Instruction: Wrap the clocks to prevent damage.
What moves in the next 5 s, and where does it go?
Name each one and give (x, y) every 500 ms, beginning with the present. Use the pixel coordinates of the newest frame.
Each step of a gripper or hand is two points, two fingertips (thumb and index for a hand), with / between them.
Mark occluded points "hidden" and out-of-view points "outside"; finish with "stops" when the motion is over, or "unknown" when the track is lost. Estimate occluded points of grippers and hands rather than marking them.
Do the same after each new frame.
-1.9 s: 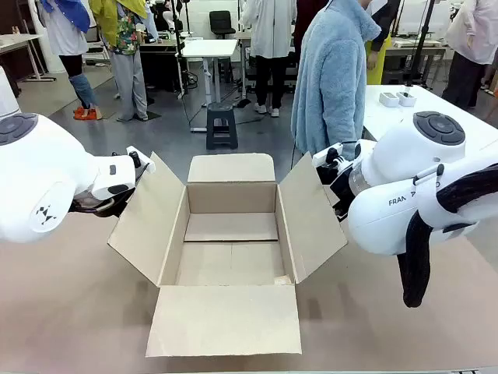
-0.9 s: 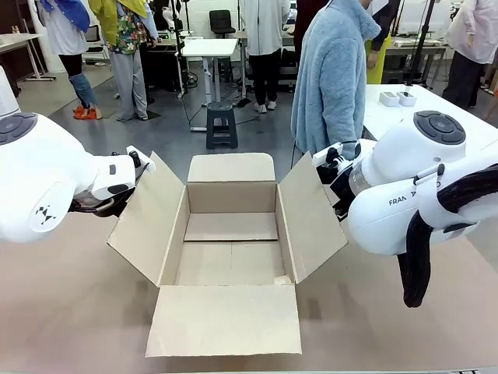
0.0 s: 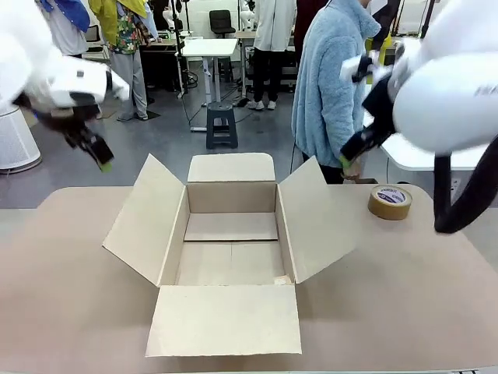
small white clock: hidden hidden hidden (389, 99) hidden hidden hidden hidden (416, 121) hidden (416, 121)
small white clock: hidden (406, 99) (406, 99) (406, 99) hidden hidden hidden hidden hidden hidden (432, 120)
clear bubble wrap: hidden (412, 125) (412, 125) (412, 125) (412, 125) (412, 125) (417, 126) (425, 129) (428, 130) (428, 129) (426, 126)
hand on the left: (359, 176)/(354, 182) (360, 162)/(355, 169) outside outside outside (449, 111)/(451, 117) (456, 118)/(458, 125) (475, 125)/(478, 132) (495, 138)/(496, 146) (477, 109)/(482, 116) (441, 134)/(447, 141)
hand on the right: outside outside outside (415, 97)/(419, 102) outside outside outside outside outside (418, 91)/(424, 87) (397, 106)/(403, 107)
robot's left gripper: (107, 168)/(80, 147) (105, 138)/(78, 114) (107, 143)/(81, 122) (105, 114)/(103, 98) (57, 99)/(72, 85) (53, 100)/(62, 88) (51, 99)/(61, 88) (63, 96)/(63, 95) stops
robot's right gripper: (375, 144)/(344, 161) (381, 107)/(347, 128) (381, 114)/(347, 131) (366, 73)/(354, 79) (408, 90)/(417, 93) (420, 89)/(420, 97) (420, 95)/(420, 102) (413, 101)/(412, 103) (412, 107)/(412, 109) stops

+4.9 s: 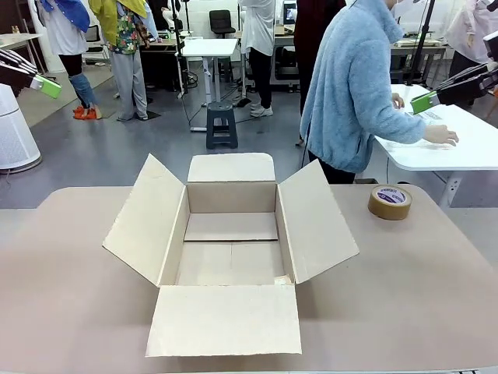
clear bubble wrap: (426, 126) (426, 126) (423, 125) (417, 124) hidden hidden hidden (409, 105) (409, 105) hidden hidden
hand on the left: (451, 133)/(458, 140) (402, 138)/(404, 146) (431, 127)/(433, 136) (426, 119)/(430, 127) outside outside outside outside outside outside outside
robot's left gripper: (60, 93)/(60, 93) (77, 99)/(77, 99) (131, 161)/(131, 161) (142, 171)/(142, 171) (155, 164)/(154, 164) (150, 204)/(149, 204) (148, 207)/(148, 207) (141, 214)/(141, 214) (148, 229)/(147, 229) stops
robot's right gripper: (413, 109)/(413, 109) (378, 120)/(378, 120) (330, 181)/(330, 181) (324, 187)/(324, 187) (310, 184)/(310, 184) (323, 201)/(323, 201) (320, 219)/(320, 219) (326, 221)/(325, 221) (322, 230)/(322, 230) stops

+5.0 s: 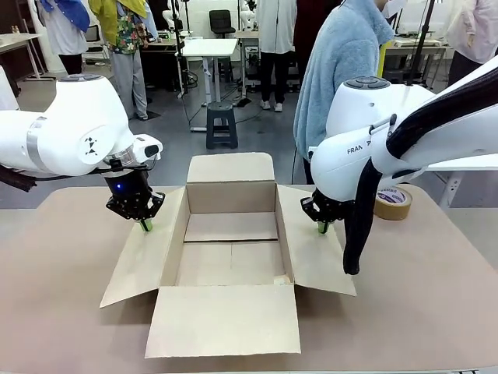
hand on the left: outside outside outside outside outside outside (313, 128)/(315, 137) (275, 161)/(270, 173) (238, 194)/(225, 209) (206, 180)/(195, 195) (188, 153)/(185, 162)
hand on the right: outside outside outside outside outside outside outside outside outside (248, 174)/(260, 191) (272, 146)/(273, 154)

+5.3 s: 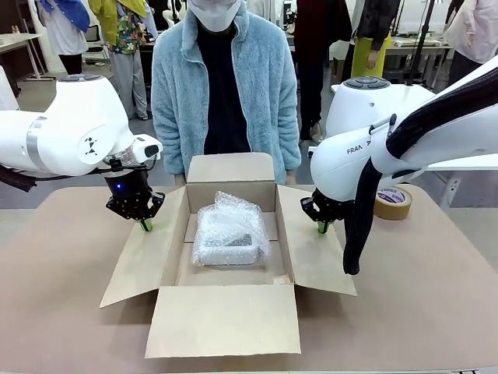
hand on the left: (184, 186)/(180, 192) outside outside outside (180, 136)/(174, 144) (176, 167)/(167, 184) (180, 200)/(172, 227) (184, 206)/(183, 240) (187, 193)/(186, 221) (189, 168)/(183, 181) (192, 182)/(189, 189)
hand on the right: (286, 185)/(290, 191) (282, 181)/(286, 188) (278, 178)/(282, 186) (274, 165)/(278, 174) (270, 145)/(273, 156) (246, 177)/(252, 183) (242, 185)/(253, 194) (238, 190)/(256, 201) (237, 200)/(260, 217) (240, 212)/(264, 239) (242, 212)/(267, 238)
robot's left gripper: (148, 228)/(148, 228) (143, 218)/(143, 218) (84, 175)/(83, 175) (76, 177)/(75, 177) (47, 172)/(47, 172) (41, 174)/(41, 174) (41, 174)/(41, 174) (41, 174)/(41, 174) (41, 174)/(41, 174) (41, 174)/(41, 174) (46, 173)/(46, 172)
robot's right gripper: (322, 229)/(322, 229) (330, 213)/(330, 213) (393, 167)/(392, 167) (389, 177)/(389, 177) (424, 195)/(424, 196) (420, 194)/(420, 194) stops

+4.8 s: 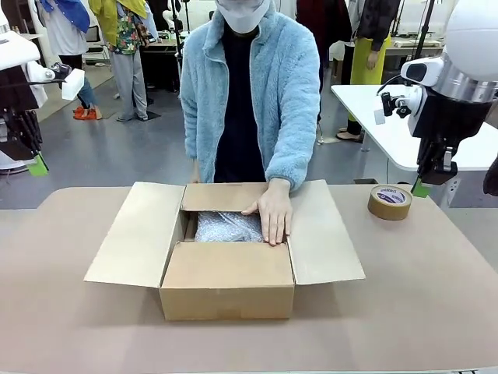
hand on the left: (198, 181)/(195, 187) (185, 183)/(183, 190) (182, 183)/(180, 190) (185, 184)/(182, 192) (185, 184)/(183, 192) stops
robot's left gripper: (41, 174)/(41, 174) (53, 162)/(53, 162) (49, 207)/(49, 207) (62, 231)/(62, 230) (60, 231)/(60, 231) (77, 241)/(77, 241) (118, 243)/(118, 243) (132, 231)/(132, 231) (144, 219)/(145, 219) (179, 214)/(179, 213) (192, 225)/(192, 225)

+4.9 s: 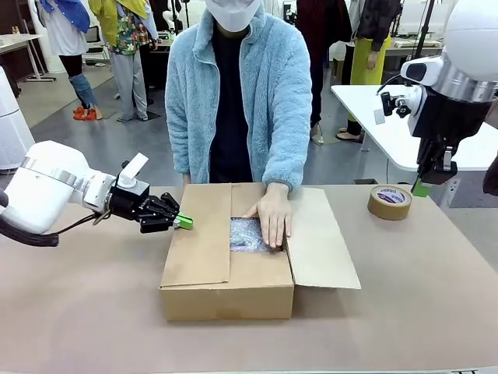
hand on the left: (190, 185)/(188, 193) (185, 185)/(183, 193) (180, 185)/(178, 193) (178, 186)/(175, 194) (179, 186)/(177, 194) (190, 186)/(188, 194) (195, 185)/(193, 192) stops
hand on the right: (243, 217)/(267, 244) (261, 202)/(276, 220) (280, 187)/(285, 196) (282, 183)/(285, 190) (283, 184)/(286, 191) (293, 185)/(296, 192) (297, 187)/(300, 194) (298, 187)/(301, 194) (298, 187)/(301, 194) (298, 187)/(301, 194) outside
robot's right gripper: (420, 194)/(420, 194) (420, 194)/(420, 194) (420, 194)/(420, 194) (420, 194)/(420, 194) (393, 186)/(393, 186) (349, 184)/(349, 185) (355, 213)/(355, 214) (359, 216)/(359, 217) (351, 229)/(352, 229) (326, 234)/(326, 234) (308, 216)/(308, 216)

